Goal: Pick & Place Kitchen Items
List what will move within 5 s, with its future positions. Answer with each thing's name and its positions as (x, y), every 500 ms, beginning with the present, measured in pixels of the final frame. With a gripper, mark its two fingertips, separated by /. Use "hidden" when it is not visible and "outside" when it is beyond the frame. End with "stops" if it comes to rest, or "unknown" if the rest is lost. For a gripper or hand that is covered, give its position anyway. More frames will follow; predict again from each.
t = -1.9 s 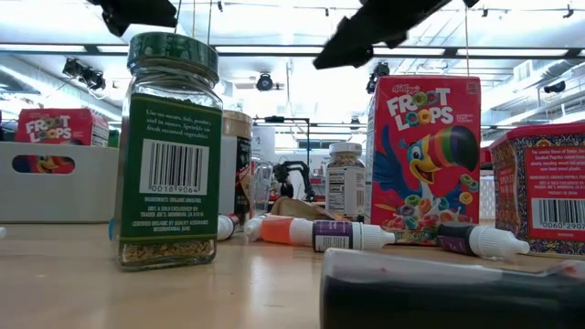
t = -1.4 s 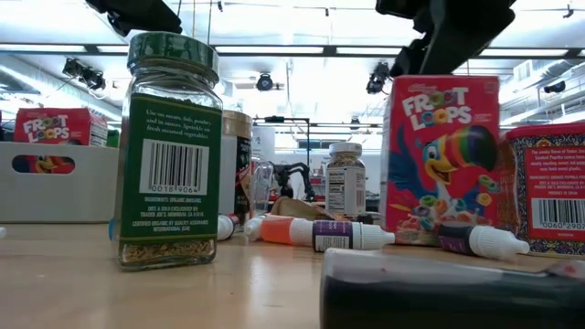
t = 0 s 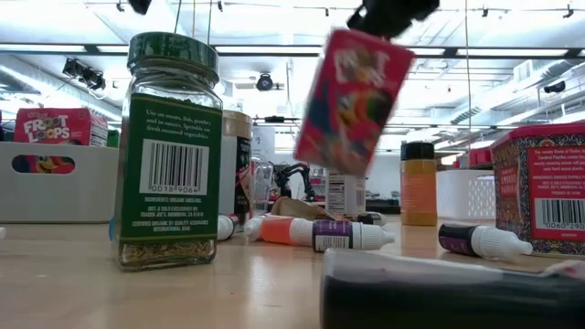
red Froot Loops cereal box: (353, 102) (324, 88) (319, 93) (325, 92) (415, 179) (438, 211) (434, 214) (428, 214) (423, 215) (359, 124) (338, 72)
robot's left gripper: outside outside (308, 43)/(307, 32) (308, 51)/(308, 42) (299, 67)/(299, 67) (298, 60)/(296, 55) (299, 64)/(297, 57) (298, 65)/(296, 58) (299, 64)/(296, 58) (299, 57)/(294, 51) (303, 41)/(288, 48)
robot's right gripper: (355, 36)/(355, 37) (324, 26)/(324, 26) (324, 42)/(324, 42) (317, 38)/(317, 38) (311, 28)/(310, 29) (373, 67)/(363, 76) (453, 162)/(460, 169) (460, 205)/(468, 209) (451, 202)/(451, 202) (384, 111)/(384, 111) (368, 83)/(368, 83)

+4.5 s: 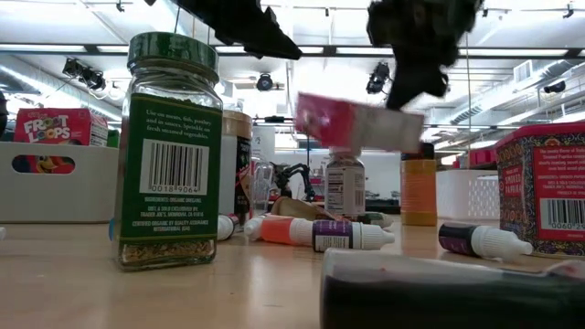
red Froot Loops cereal box: (359, 124) (338, 72) (318, 62) (299, 52) (279, 42) (149, 30) (58, 74) (75, 94) (74, 123) (78, 134) (72, 138)
red Froot Loops cereal box: (60, 163) (60, 163) (60, 163) (60, 163) (60, 163) (60, 163) (63, 163) (77, 167) hidden hidden hidden
white bin with handle slot: (60, 183) (60, 183) (60, 183) (60, 183) (60, 183) (60, 183) (62, 183) (71, 184) (76, 184) (79, 184) (73, 185)
robot's left gripper: (299, 57)/(294, 51) (303, 41)/(288, 48) (304, 36)/(290, 46) (302, 38)/(302, 39) outside outside (67, 32)/(67, 31) (87, 45)/(87, 45) (78, 88)/(78, 88) (86, 99)/(89, 93) (78, 85)/(83, 80)
robot's right gripper: (384, 111)/(384, 111) (368, 83)/(368, 83) (354, 60)/(354, 60) (342, 74)/(343, 78) (328, 64)/(330, 77) (327, 63)/(329, 77) (325, 60)/(326, 74) (323, 58)/(324, 72) (323, 58)/(324, 72) (321, 56)/(323, 70) (316, 49)/(317, 63)

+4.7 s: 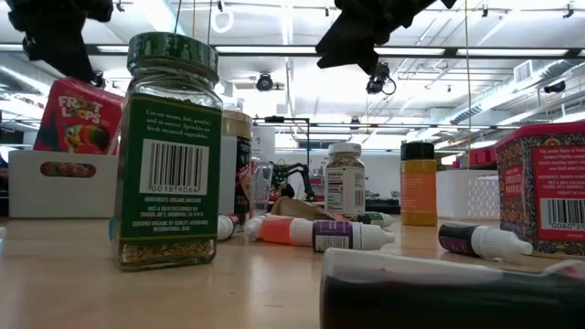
red Froot Loops cereal box: (79, 135) (67, 140) (56, 144) (49, 152) (45, 162) (43, 166) stops
white bin with handle slot: (80, 185) (68, 185) (57, 185) stops
robot's left gripper: (90, 86)/(93, 78) (117, 62)/(119, 54) (106, 97)/(106, 97) (91, 112)/(91, 112) (59, 125)/(59, 125) (57, 107)/(56, 107) (161, 34)/(161, 33) (232, 0)/outside (239, 37)/(238, 32) (239, 46)/(238, 38) (239, 46)/(238, 38)
robot's right gripper: (317, 50)/(318, 65) (316, 50)/(316, 62) (316, 50)/(316, 62) (316, 50)/(316, 62) (316, 50)/(316, 63) (315, 49)/(316, 61) (319, 39)/(318, 51) (326, 25)/(325, 35) (321, 18)/(320, 28) stops

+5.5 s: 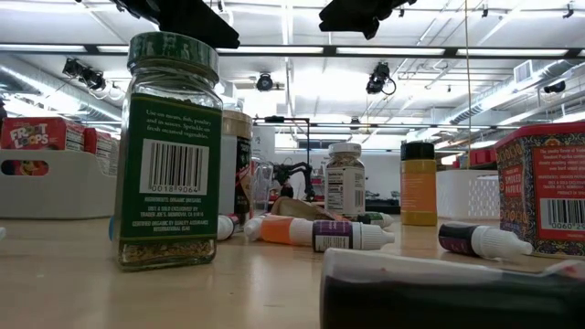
robot's left gripper: (239, 45)/(238, 38) (235, 26)/(226, 13) (248, 74)/(225, 50) (244, 101)/(220, 78) (247, 133)/(228, 121) (242, 148)/(227, 136) (269, 103)/(271, 81) (251, 62)/(266, 52) (242, 136)/(258, 134) (246, 169)/(263, 168) (249, 154)/(267, 155)
robot's right gripper: (320, 17)/(320, 28) (320, 17)/(320, 28) (316, 8)/(316, 19) outside (320, 16)/(319, 25) (327, 62)/(326, 77) (327, 68)/(326, 82) (325, 66)/(324, 79) (325, 65)/(324, 79) (325, 64)/(324, 78) (324, 73)/(325, 82)

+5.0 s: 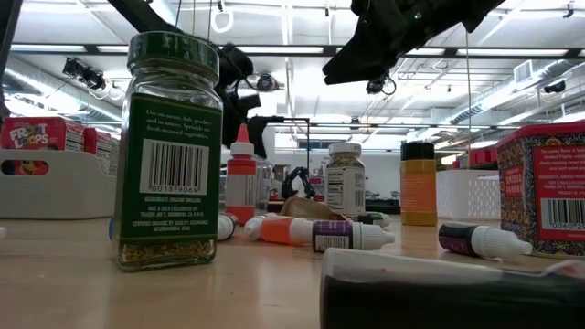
white-capped jar with white label: (346, 184) (346, 184) (346, 184) (346, 184) (345, 184) (342, 180) (318, 155) (251, 93) (218, 130) hidden hidden
robot's left gripper: (249, 154)/(267, 155) (267, 76)/(277, 62) (293, 64)/(294, 42) (330, 109)/(344, 96) (343, 157)/(359, 148) (345, 161)/(358, 156) (319, 126)/(332, 121) (248, 58)/(261, 52) (214, 115)/(230, 111) (195, 153)/(211, 150) (192, 169)/(208, 169)
robot's right gripper: (324, 73)/(325, 82) (324, 75)/(326, 84) (341, 96)/(341, 105) (366, 120)/(364, 128) (385, 135)/(383, 141) (383, 133)/(381, 140) (380, 131)/(378, 138) (377, 129)/(375, 136) (373, 126)/(371, 133) (365, 120)/(362, 126) (358, 114)/(355, 120)

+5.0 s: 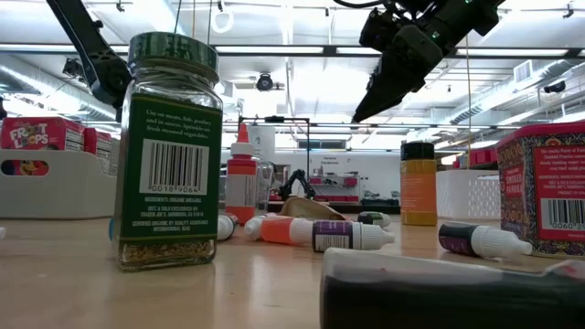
orange spice jar with black lid: (419, 184) (419, 184) (419, 184) (420, 184) (426, 184) (423, 173) (361, 122) (299, 70) (258, 108) (259, 159) (271, 177)
robot's left gripper: (192, 169)/(208, 169) (194, 155)/(214, 157) (227, 89)/(238, 78) (239, 79)/(246, 66) (239, 87)/(246, 73) (239, 89)/(245, 74) (239, 88)/(245, 74) (242, 60)/(246, 42) (232, 38)/(233, 15) (231, 44)/(234, 22) (231, 45)/(234, 24)
robot's right gripper: (358, 114)/(355, 120) (346, 101)/(344, 108) (379, 130)/(377, 136) (397, 148)/(403, 150) (409, 159)/(417, 160) (412, 174)/(420, 175) (363, 143)/(371, 148) (296, 26)/(305, 41) (242, 92)/(255, 98) (242, 146)/(255, 149) (263, 168)/(275, 169)

